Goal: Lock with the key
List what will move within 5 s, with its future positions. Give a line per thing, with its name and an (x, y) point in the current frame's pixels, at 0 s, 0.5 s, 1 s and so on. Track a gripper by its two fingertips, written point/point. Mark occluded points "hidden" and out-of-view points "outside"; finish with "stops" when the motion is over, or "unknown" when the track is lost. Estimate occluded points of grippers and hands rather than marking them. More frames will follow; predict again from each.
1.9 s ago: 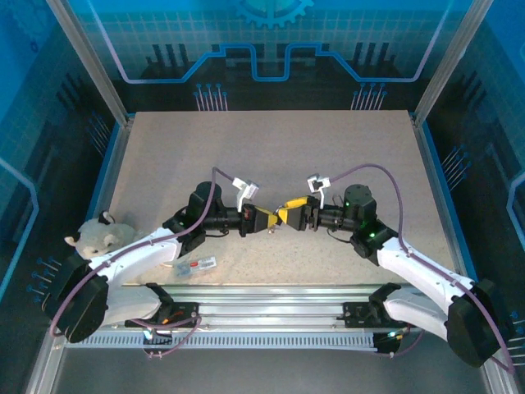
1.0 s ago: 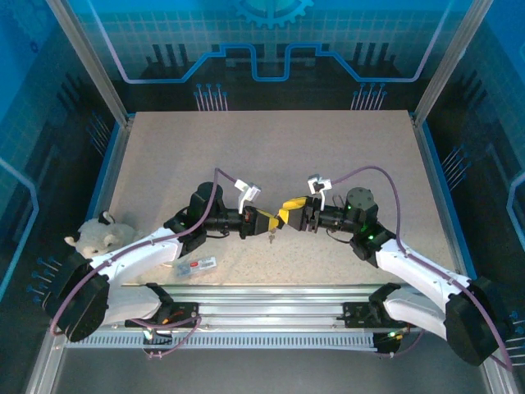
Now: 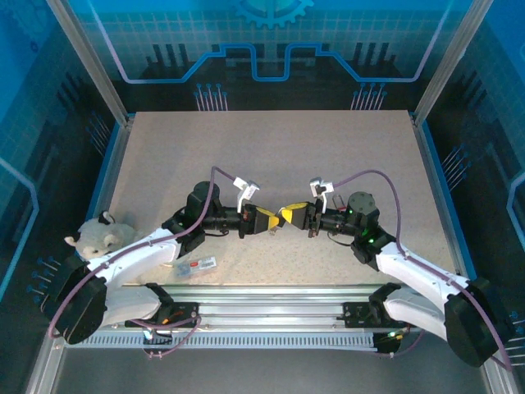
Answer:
black padlock: (281, 218) (281, 218) (283, 216) (288, 208) (290, 198) (290, 196) (290, 195) (287, 196) stops
silver keys on a ring: (274, 229) (274, 230) (274, 230) (279, 219) (282, 208) (282, 207) (281, 207) (280, 209) stops
robot's left gripper: (277, 220)/(277, 220) (275, 218)/(275, 219) (277, 211)/(279, 216) (273, 211)/(276, 217) (274, 211)/(277, 217) (279, 203)/(281, 206) stops
robot's right gripper: (284, 211)/(284, 211) (281, 212)/(281, 212) (285, 213)/(285, 213) (297, 201)/(297, 201) (297, 192)/(297, 192) (297, 190)/(297, 190) (296, 190)/(296, 190) (294, 190)/(294, 190) stops

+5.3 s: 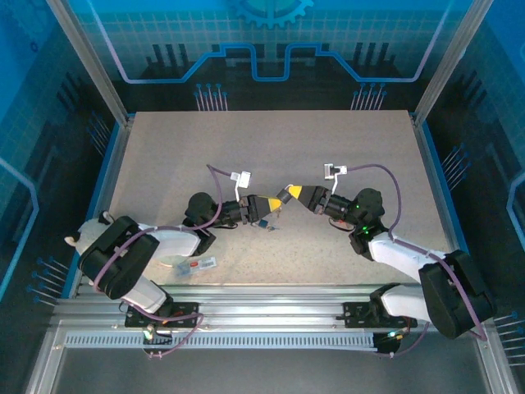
black padlock: (285, 195) (284, 195) (282, 195) (282, 194) (284, 193) (289, 188) (299, 180) (299, 181) (295, 181) (292, 181) (289, 180)
silver keys on a ring: (278, 209) (276, 209) (274, 210) (275, 210) (275, 209) (275, 207) (270, 201) (263, 183) (260, 185) stops
robot's left gripper: (280, 202)/(280, 202) (276, 199)/(276, 200) (277, 202)/(278, 202) (278, 202)/(278, 202) (278, 201)/(278, 201) (277, 203)/(277, 203) (272, 191)/(272, 191) (261, 183)/(261, 183) (260, 179)/(260, 179) (259, 180)/(260, 180) (253, 179)/(265, 178)
robot's right gripper: (291, 188)/(291, 188) (290, 188)/(290, 188) (288, 189)/(288, 189) (289, 188)/(289, 188) (289, 186)/(289, 186) (297, 180)/(297, 180) (306, 175)/(306, 175) (304, 173)/(304, 173) (300, 175)/(300, 175) (297, 175)/(297, 175) (292, 175)/(292, 175)

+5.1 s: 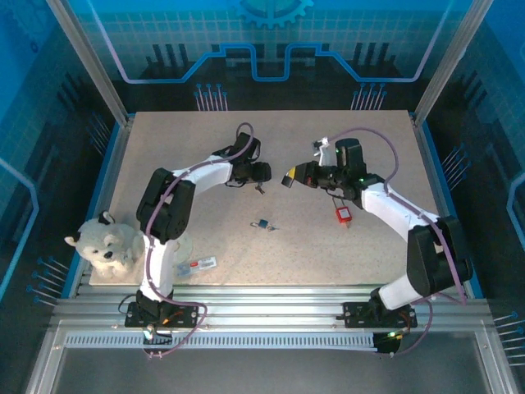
black padlock: (288, 180) (279, 180) (269, 181) (268, 183) (267, 184) (267, 184) (268, 185) (268, 185) hidden hidden (268, 185)
robot's left gripper: (251, 177)/(266, 175) (220, 174)/(246, 169) (201, 191)/(228, 185) (200, 189)/(227, 183) (201, 190)/(228, 184) (201, 192)/(229, 185) (201, 192)/(229, 185) (201, 191)/(229, 185) (201, 191)/(228, 185) (194, 192)/(222, 184) (193, 190)/(220, 183)
robot's right gripper: (291, 174)/(291, 174) (284, 172)/(284, 172) (269, 176)/(269, 176) (268, 178)/(268, 178) (266, 179)/(266, 179) (268, 180)/(270, 180) (268, 180)/(272, 180) (265, 175)/(279, 174) (252, 181)/(275, 168) (258, 223)/(279, 203) (265, 234)/(280, 215)

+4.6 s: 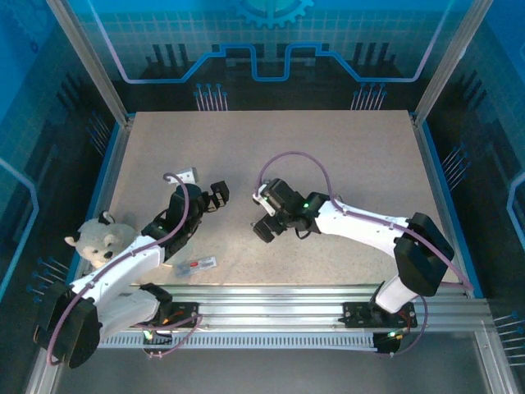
robot's right gripper: (262, 228)/(283, 207) (265, 235)/(279, 217) (261, 232)/(271, 217) (262, 228)/(271, 215) (261, 229)/(270, 216) (263, 228)/(271, 216) (262, 229)/(269, 219) (263, 227)/(269, 219) (264, 226)/(269, 220) (262, 230)/(267, 226) (262, 230)/(267, 226)

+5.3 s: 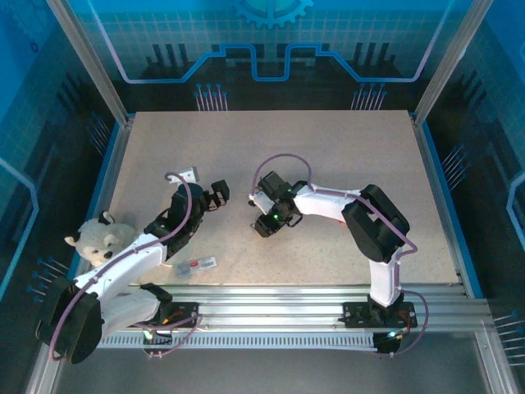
robot's left gripper: (193, 190)/(220, 183) (193, 190)/(220, 183) (193, 190)/(220, 183) (194, 190)/(221, 183) (198, 191)/(225, 185) (219, 198)/(243, 192) (245, 210)/(265, 203) (254, 216)/(270, 210) (260, 216)/(270, 210) (263, 214)/(269, 211) (264, 212)/(269, 210)
robot's right gripper: (261, 232)/(268, 226) (259, 235)/(268, 226) (261, 233)/(266, 227) (263, 233)/(267, 228) (268, 230)/(273, 228) (272, 222)/(276, 221) stops

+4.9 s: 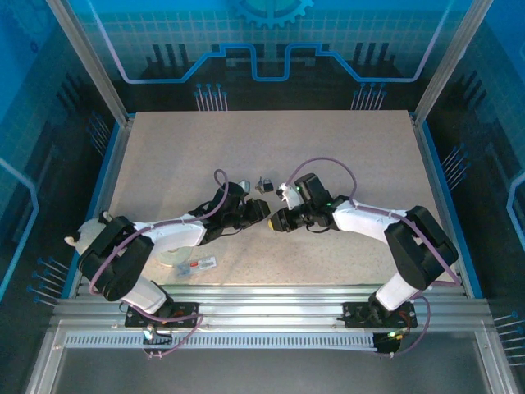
robot's right gripper: (271, 223)/(275, 222) (271, 225)/(275, 223) (271, 225)/(275, 223) (271, 225)/(275, 223) (270, 225)/(276, 223) (268, 224)/(276, 221) (265, 226)/(271, 223) (266, 226)/(269, 225) (266, 226)/(268, 225) (265, 227)/(265, 226) (261, 226)/(261, 226)

